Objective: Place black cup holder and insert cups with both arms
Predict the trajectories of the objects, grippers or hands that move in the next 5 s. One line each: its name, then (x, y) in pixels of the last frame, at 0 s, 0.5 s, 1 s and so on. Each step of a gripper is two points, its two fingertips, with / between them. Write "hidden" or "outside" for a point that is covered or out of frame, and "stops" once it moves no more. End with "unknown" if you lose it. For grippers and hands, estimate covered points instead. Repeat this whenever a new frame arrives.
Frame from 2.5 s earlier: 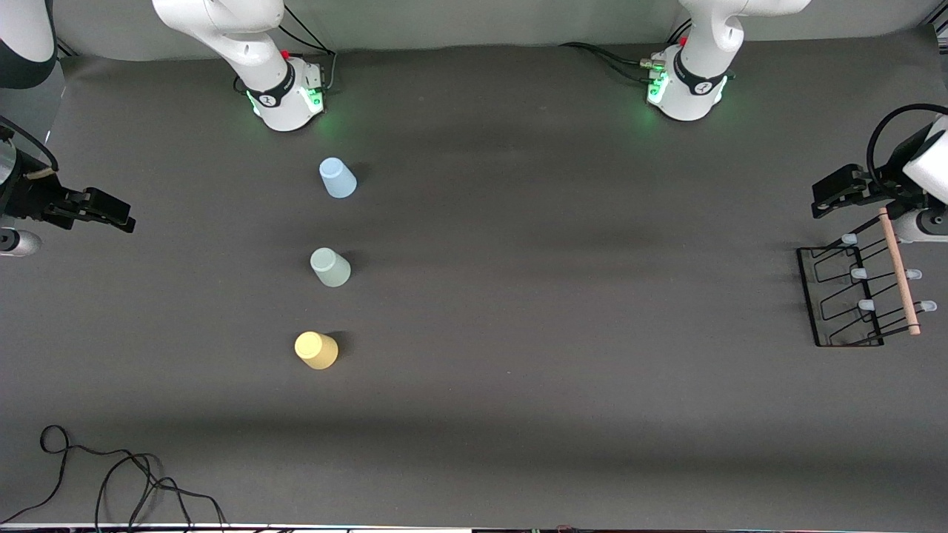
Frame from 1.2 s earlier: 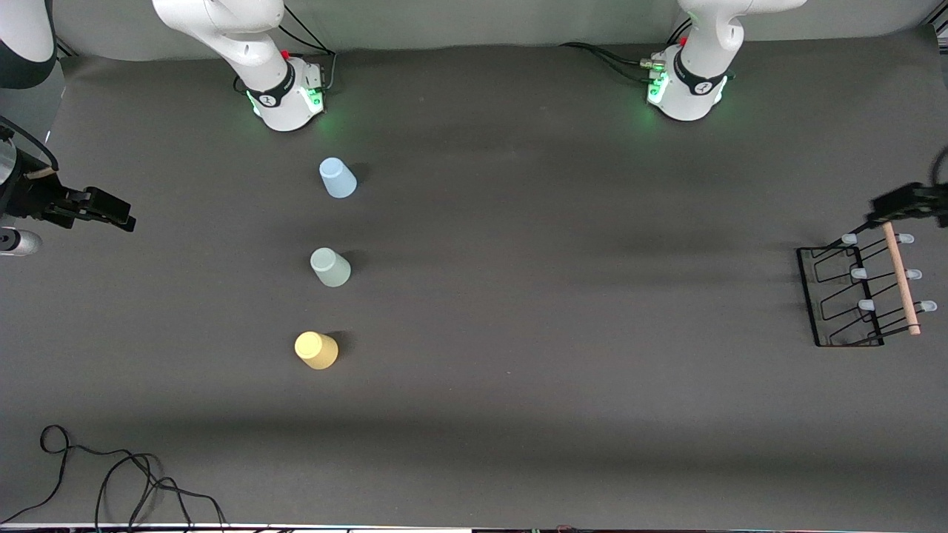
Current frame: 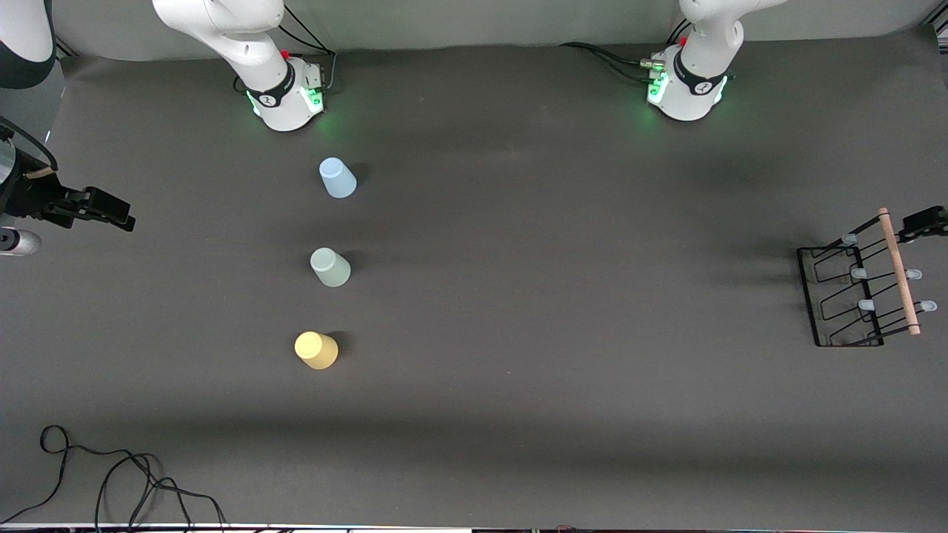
black wire cup holder with wooden handle: (865, 284) (865, 284) (865, 284) (867, 280) (906, 266) (827, 275) (649, 279) (548, 261) (474, 252) (463, 258) (457, 262)
robot's left gripper: (905, 238)/outside (879, 252)/(930, 256) (877, 263)/(910, 266) (887, 261)/(895, 262) outside (859, 253)/(869, 254) (617, 250)/(626, 249) (469, 207)/(477, 206) (463, 214)/(471, 214) (451, 226)/(459, 225) (447, 237)/(454, 237)

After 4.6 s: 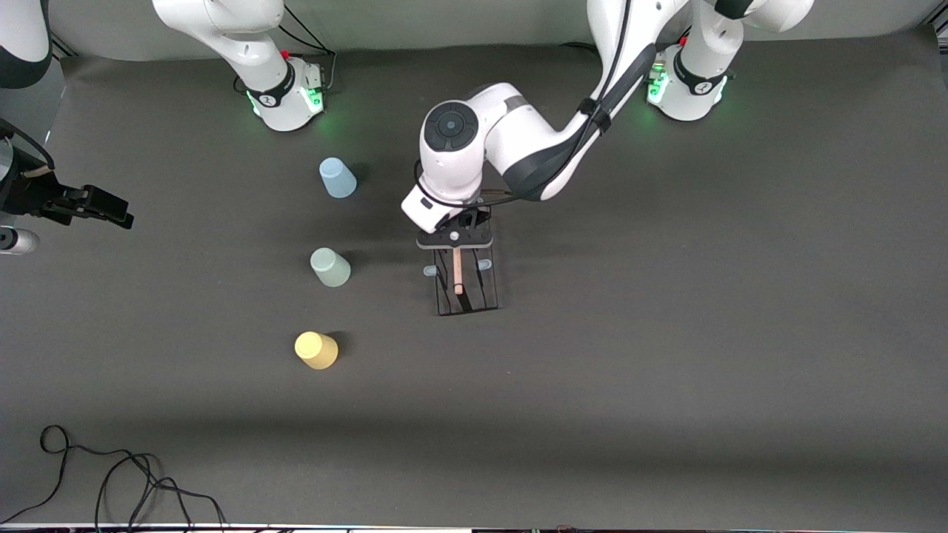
pale green cup: (330, 266) (330, 266) (330, 266) (330, 266) (330, 266) (330, 266) (330, 266) (333, 268) (329, 259) (341, 224) (399, 204)
robot's left gripper: (450, 229)/(458, 228) (446, 238)/(453, 237) (441, 239)/(454, 238) (473, 234)/(524, 231) (646, 209)/(708, 212) (748, 193)/(811, 193) (799, 193)/(861, 189) (797, 195)/(860, 192) (802, 200)/(865, 197) stops
robot's right gripper: (73, 219)/(129, 223) (75, 219)/(131, 223) (124, 217)/(178, 223) (184, 218)/(232, 226) (250, 244)/(291, 249) (274, 244)/(313, 250) (296, 256)/(332, 262) (317, 260)/(349, 265) (312, 254)/(338, 258) (330, 207)/(357, 216) (386, 189)/(413, 200)

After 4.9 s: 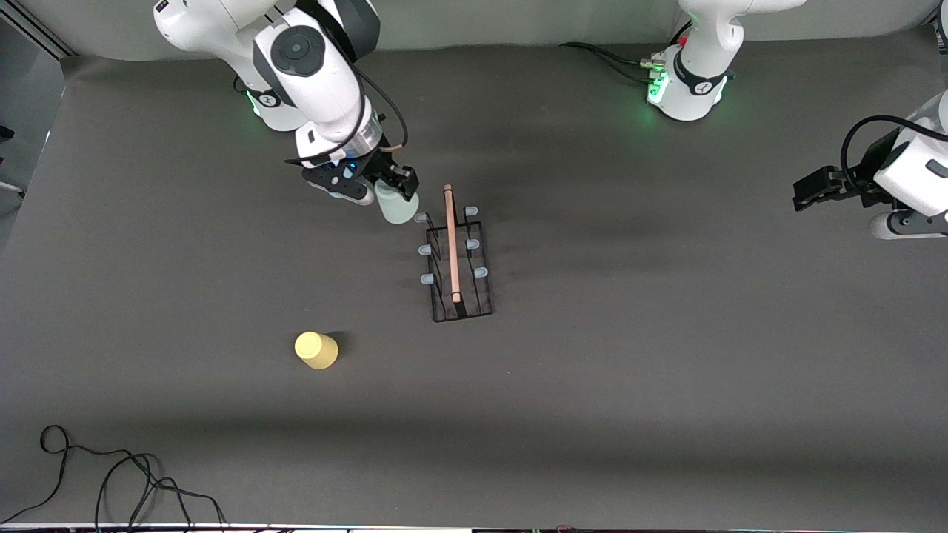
pale green cup: (396, 201) (414, 214) (422, 227) stops
yellow cup: (315, 349) (315, 349) (315, 349) (315, 349) (315, 349) (315, 349) (323, 341) (343, 322) (362, 303) (398, 289) (422, 290)
robot's right gripper: (381, 187)/(408, 197) (401, 199)/(427, 210) (400, 203)/(433, 217) (359, 230)/(399, 242) (280, 307)/(320, 318) (272, 343)/(310, 354) (293, 349)/(329, 360) (300, 349)/(326, 356) (310, 316)/(339, 324) (388, 280)/(417, 291) (405, 287)/(433, 297)

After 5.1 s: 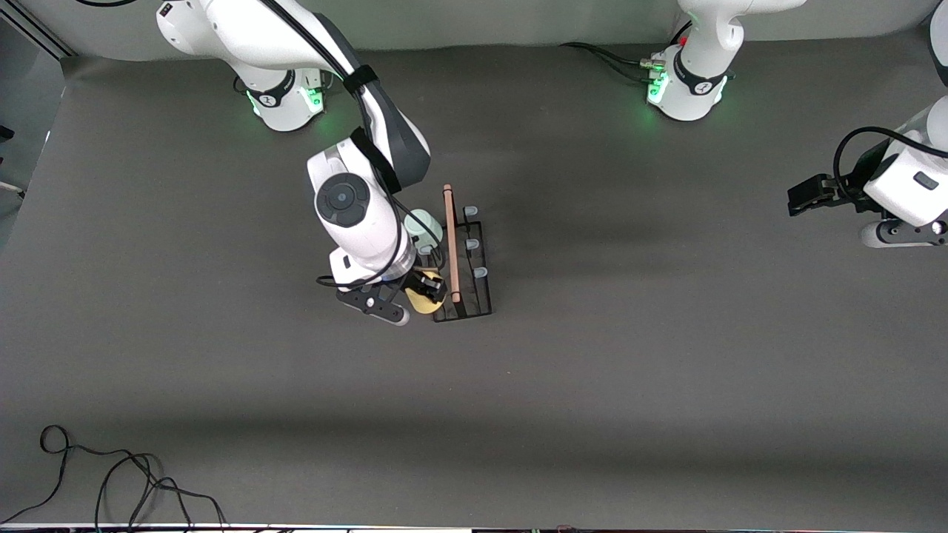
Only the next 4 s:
robot's right gripper: (406, 289)/(434, 299) (413, 290)/(443, 301) (367, 285)/(410, 300) (188, 239)/(241, 246) (119, 229)/(173, 235) (123, 230)/(177, 236) (102, 234)/(156, 237) (82, 230)/(137, 230) (84, 229)/(138, 230)

